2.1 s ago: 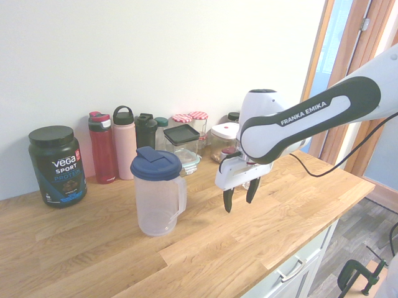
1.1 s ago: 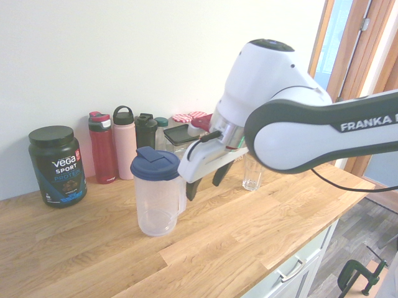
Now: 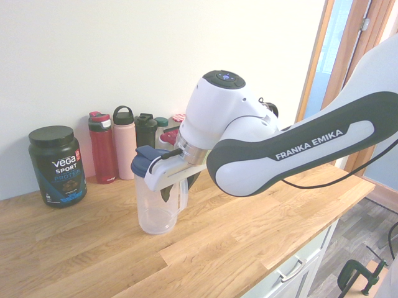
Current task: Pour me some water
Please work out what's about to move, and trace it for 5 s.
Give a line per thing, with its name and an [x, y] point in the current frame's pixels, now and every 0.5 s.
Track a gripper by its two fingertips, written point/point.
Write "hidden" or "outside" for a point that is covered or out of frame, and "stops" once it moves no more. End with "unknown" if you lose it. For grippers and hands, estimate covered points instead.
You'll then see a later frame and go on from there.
clear pitcher with blue lid: [158, 190] [157, 190] [157, 187] [174, 169] [236, 169] [292, 166] [330, 163] [332, 152] [308, 149] [306, 147] [312, 136]
robot gripper: [165, 202]/[187, 190] [167, 201]/[183, 192] [171, 199]/[182, 191] [189, 182]/[200, 175] [252, 181]/[261, 177] [315, 171]/[315, 168] [354, 165]/[353, 162] [355, 151]/[354, 148] [328, 142]/[327, 139] [322, 137]/[321, 134] [325, 125]/[324, 123]

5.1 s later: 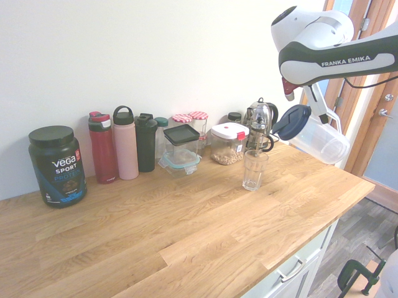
clear pitcher with blue lid: [313, 135] [298, 139] [294, 145] [300, 137] [309, 143] [299, 164] [243, 184] [185, 190] [164, 190] [161, 190] [160, 189]
robot gripper: [325, 124]/[324, 121] [309, 129]/[308, 126] [303, 135]/[302, 133] [314, 128]/[312, 125] [332, 135]/[330, 132] [324, 161]/[324, 157] [263, 187]/[269, 182] [196, 199]/[207, 192] [173, 204]/[184, 197] [168, 204]/[181, 197] [165, 202]/[181, 196]

